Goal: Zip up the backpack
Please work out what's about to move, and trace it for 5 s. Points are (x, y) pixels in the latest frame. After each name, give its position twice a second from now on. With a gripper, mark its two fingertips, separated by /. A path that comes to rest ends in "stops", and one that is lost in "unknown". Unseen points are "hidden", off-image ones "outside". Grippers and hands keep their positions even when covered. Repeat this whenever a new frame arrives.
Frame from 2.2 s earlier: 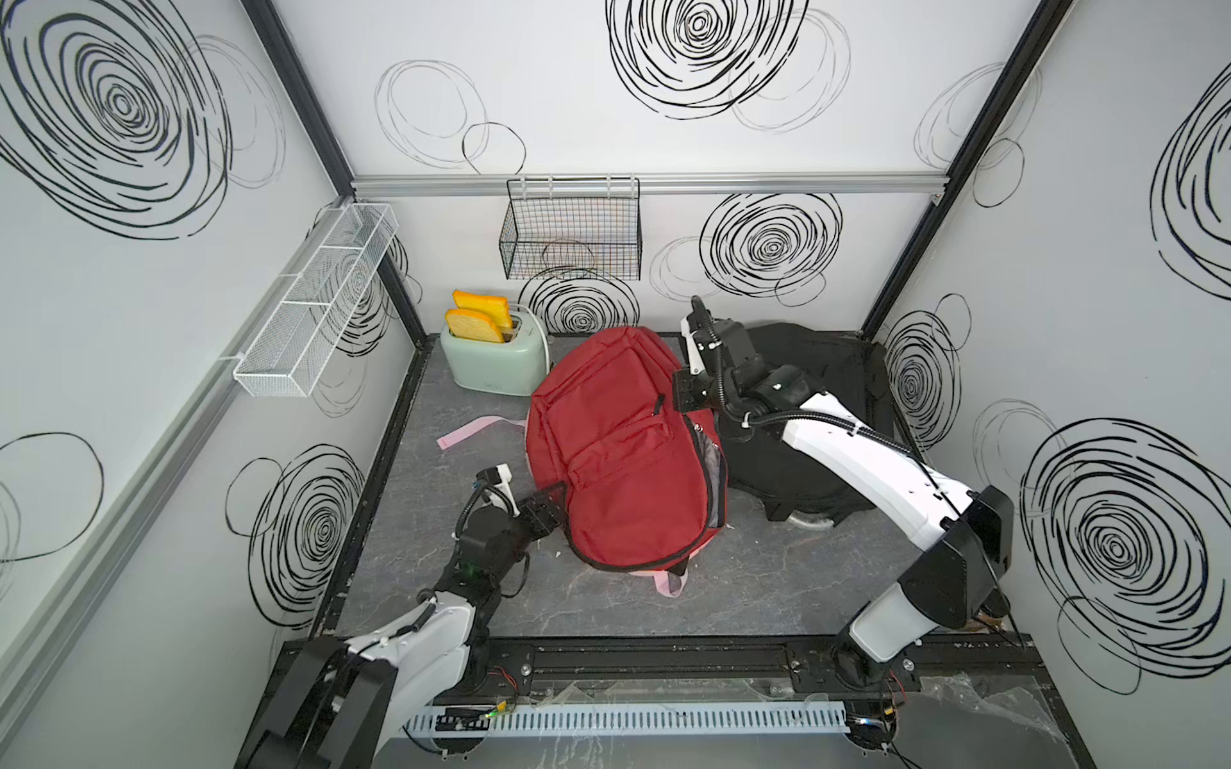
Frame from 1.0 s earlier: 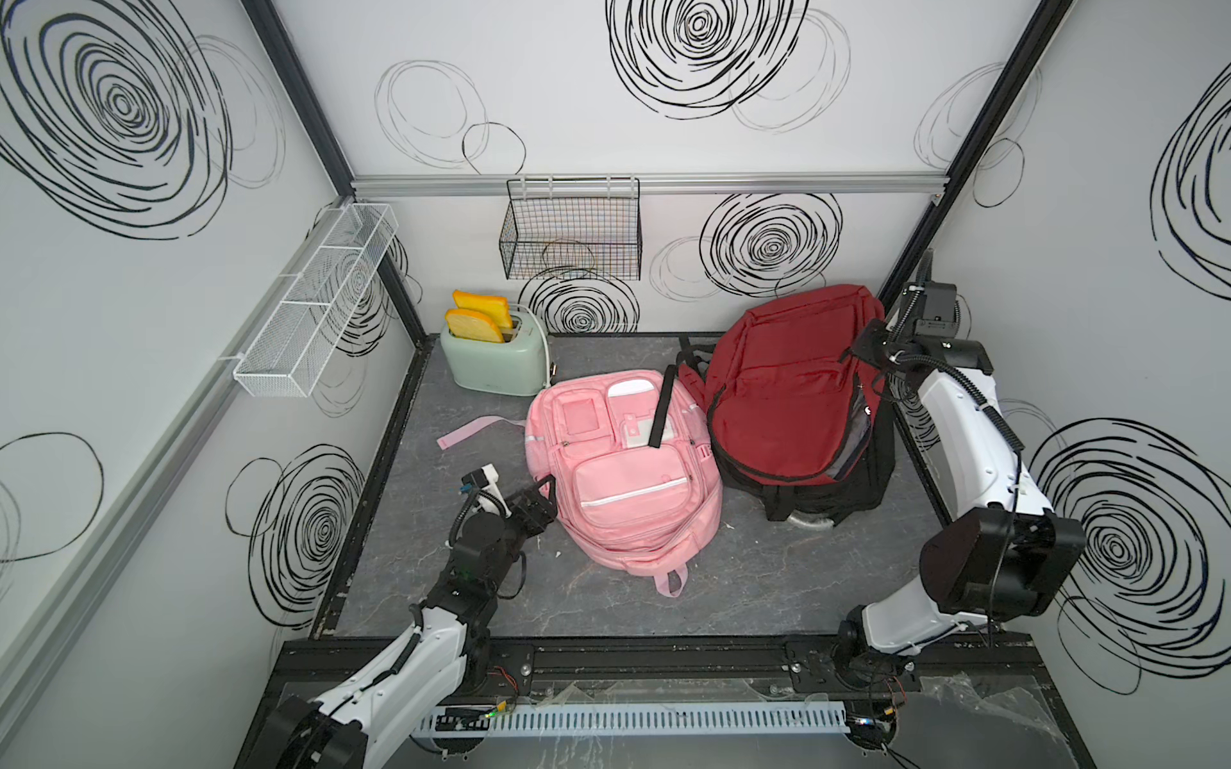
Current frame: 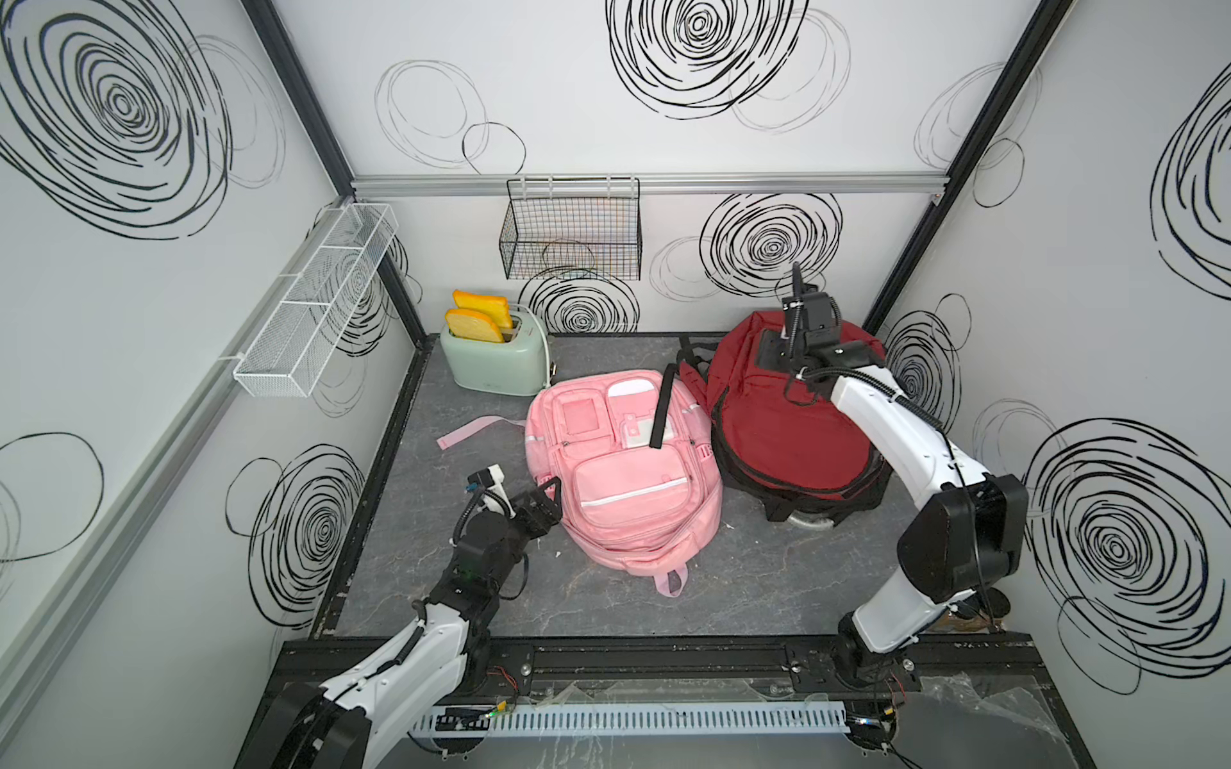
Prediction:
robot's left gripper: (528, 493)/(558, 480) (527, 493)/(557, 479) (526, 494)/(557, 479) (520, 507)/(553, 488) (525, 488)/(552, 466) (501, 464)/(521, 437) (508, 481)/(519, 456) stops
robot's right gripper: (760, 347)/(791, 353) (716, 406)/(722, 407) (754, 428)/(762, 430) (695, 409)/(721, 407) (627, 407)/(649, 402) (567, 444)/(590, 427) (543, 444)/(565, 423) (546, 451)/(567, 430) (546, 452)/(567, 431) (554, 444)/(563, 435) (558, 439)/(565, 434)

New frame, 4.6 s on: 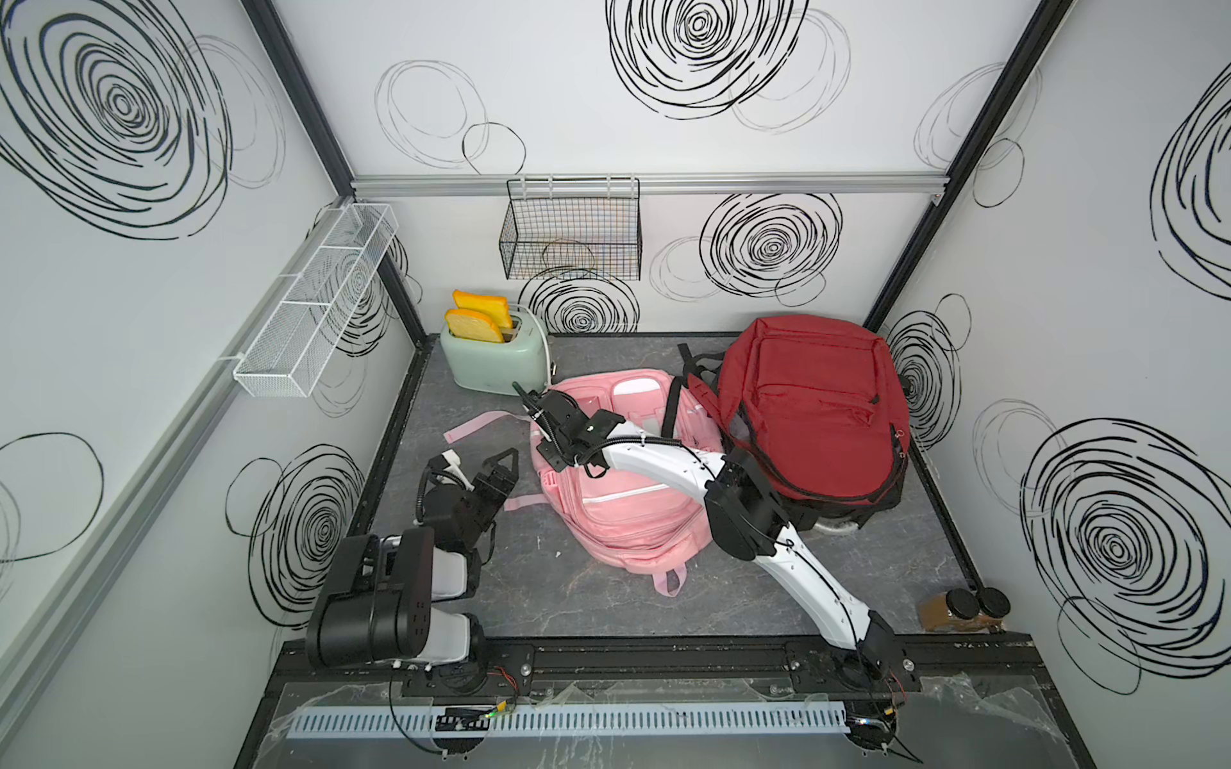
robot's left gripper: (502, 474)/(515, 451) (503, 476)/(517, 453) (523, 470)/(538, 451) (542, 471)/(553, 452) (551, 468)/(560, 452) (556, 465)/(558, 461) stops
robot's right gripper: (554, 443)/(563, 436) (565, 439)/(572, 434) (585, 438)/(589, 437) (581, 433)/(595, 431) (587, 433)/(600, 434) (581, 436)/(595, 437) (577, 434)/(592, 435) (579, 430)/(596, 433) (578, 432)/(596, 435) stops

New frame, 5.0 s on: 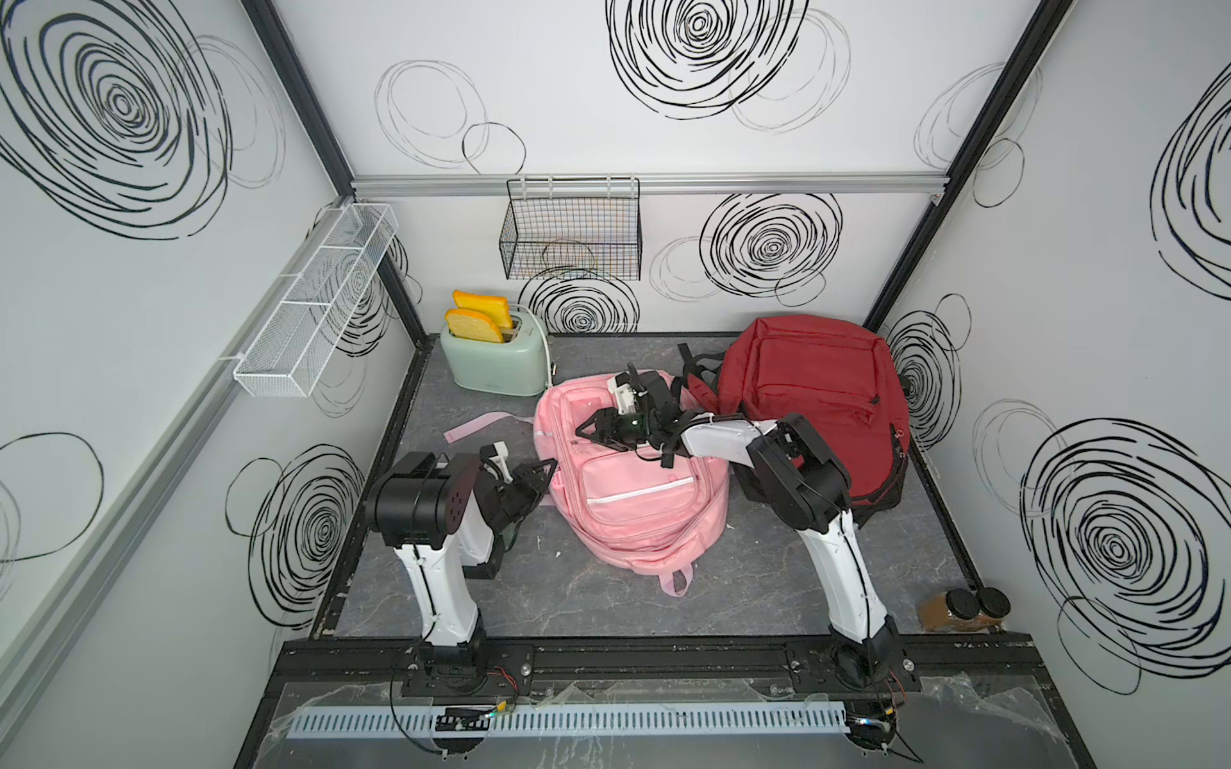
robot's right gripper: (575, 433)/(589, 440) (579, 434)/(588, 440) (579, 435)/(587, 442) (568, 444)/(575, 450) (570, 446)/(576, 449) (576, 447)/(578, 447) (583, 447)/(585, 448) (594, 445)/(596, 446) (612, 439)/(614, 439) (629, 434)/(631, 434) (660, 430)/(678, 431)

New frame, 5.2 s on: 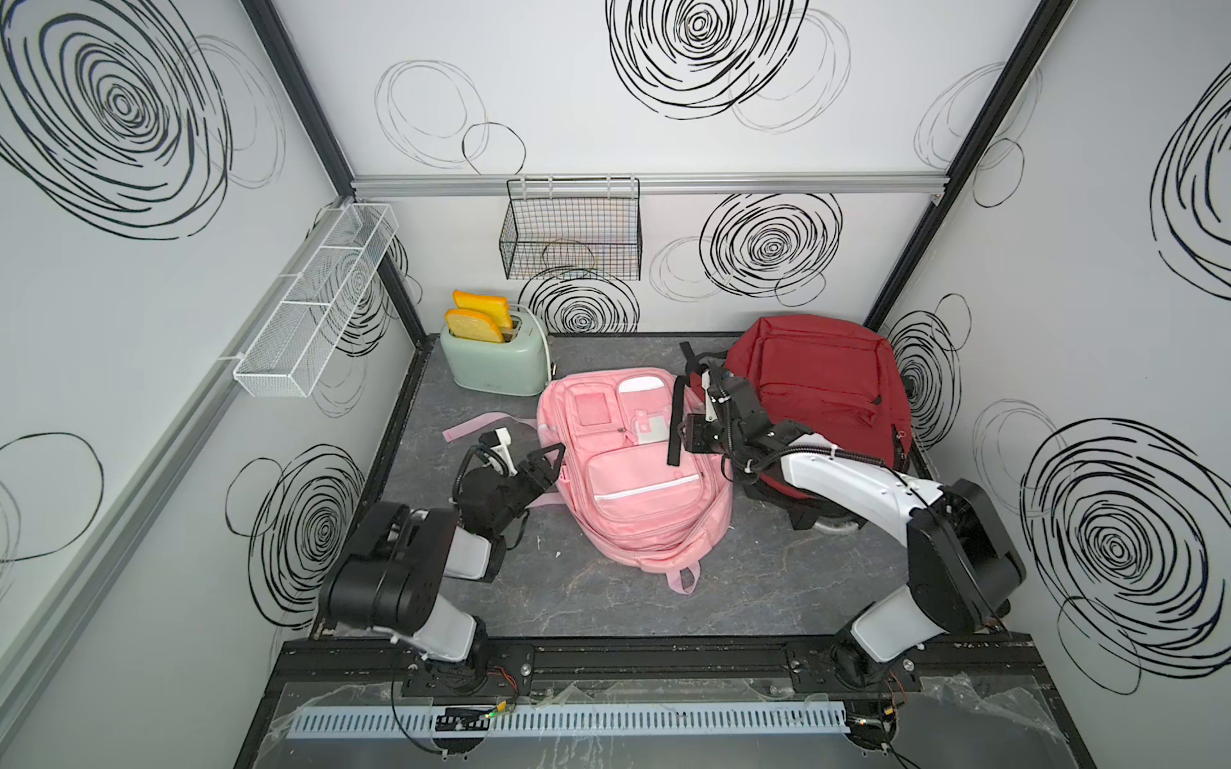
pink backpack: (637, 467) (635, 468) (629, 471) (617, 478) (610, 488) (609, 488) (604, 486) (597, 486) (616, 481) (643, 489) (639, 483)
robot's left gripper: (553, 457)/(565, 447) (525, 467)/(555, 450) (557, 533)/(595, 522) (563, 555)/(602, 543) (551, 560)/(571, 551) (546, 554)/(548, 553) (528, 552)/(530, 551) (523, 553)/(526, 552) (536, 543)/(538, 542) (565, 490)/(567, 489) (559, 449)/(568, 445)
robot's right gripper: (680, 429)/(700, 430) (718, 477)/(740, 479) (713, 501)/(730, 504) (681, 532)/(683, 532) (658, 539)/(679, 530) (695, 482)/(719, 486) (676, 455)/(698, 461) (678, 444)/(680, 444) (684, 420)/(686, 420) (737, 480)/(740, 480) (702, 511)/(732, 512)

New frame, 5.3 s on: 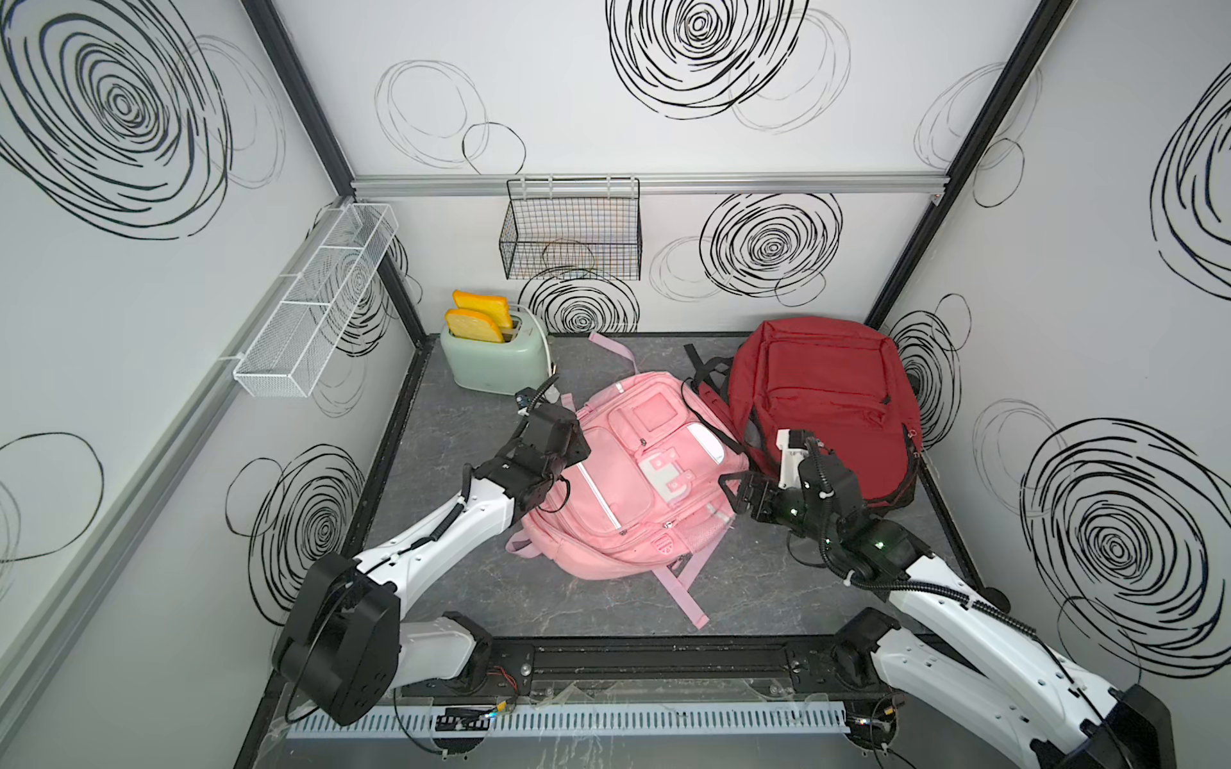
pink backpack: (633, 477) (633, 477) (635, 477) (619, 483) (603, 484) (598, 484) (598, 484) (590, 483) (604, 464) (632, 439) (635, 440)
robot's left gripper: (554, 441)/(579, 429) (545, 499)/(577, 487) (551, 538)/(581, 528) (540, 523)/(542, 522) (518, 513)/(538, 502) (540, 523)/(567, 515) (576, 568)/(605, 572) (573, 577)/(599, 583) (576, 572)/(605, 580) (583, 563)/(615, 572) (584, 554)/(611, 561)
robot's right gripper: (717, 482)/(750, 488) (724, 495)/(758, 507) (718, 508)/(738, 515) (694, 535)/(697, 535) (669, 550)/(701, 544) (696, 513)/(726, 524) (679, 496)/(700, 508) (679, 495)/(681, 496) (681, 474)/(684, 476) (705, 451)/(710, 453) (708, 445)/(714, 448)

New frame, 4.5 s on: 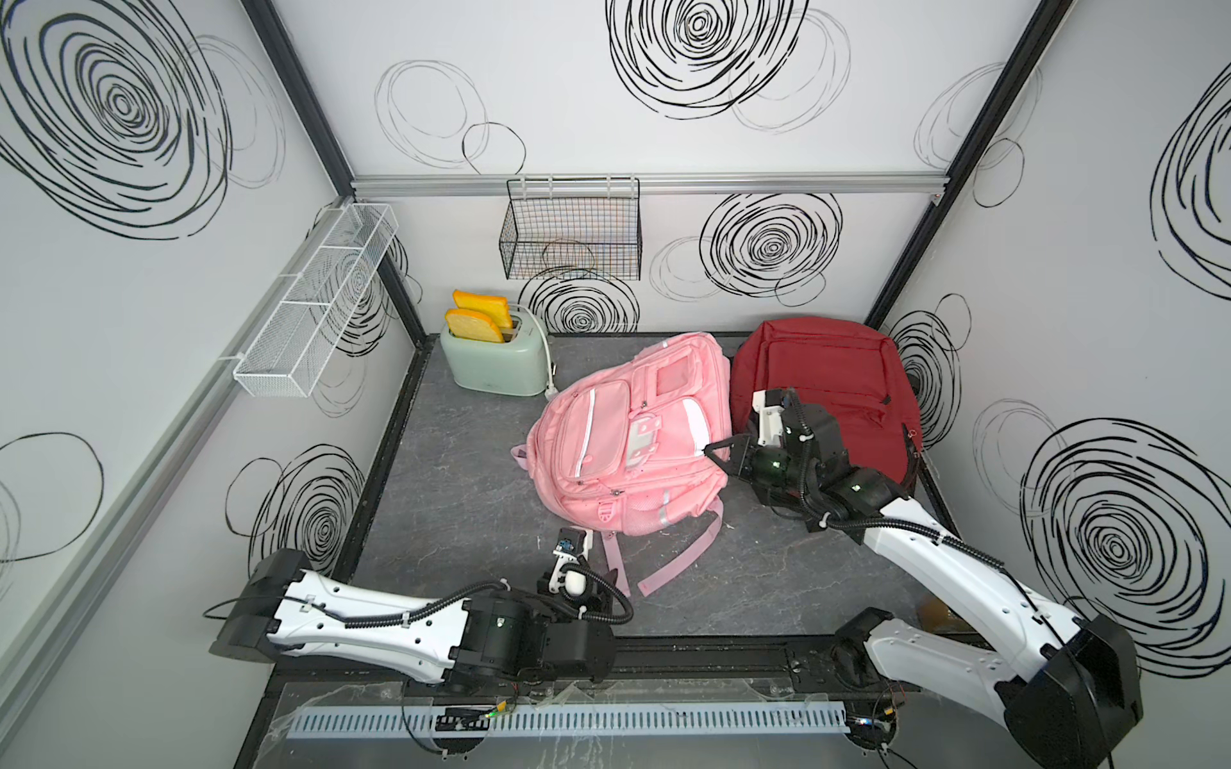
pink backpack: (633, 438) (635, 440) (635, 440) (633, 442) (633, 442) (633, 442) (631, 442) (633, 445) (635, 447) (638, 453) (643, 467)
robot's left gripper: (583, 563)/(615, 572) (585, 554)/(612, 561) (598, 551)/(623, 559) (605, 541)/(629, 549) (615, 542)/(629, 547) (610, 537)/(624, 543) (618, 537)/(626, 541) (617, 536)/(620, 537) (609, 539)/(613, 540) (661, 553)/(664, 555) (689, 560)/(693, 562)
robot's right gripper: (705, 450)/(710, 453) (708, 445)/(714, 448) (709, 442)/(714, 445) (707, 442)/(712, 445) (708, 438)/(712, 441) (708, 438)/(712, 441) (707, 437)/(711, 441) (710, 435)/(714, 438) (718, 426)/(723, 429) (727, 408)/(746, 418) (748, 425)/(775, 442)

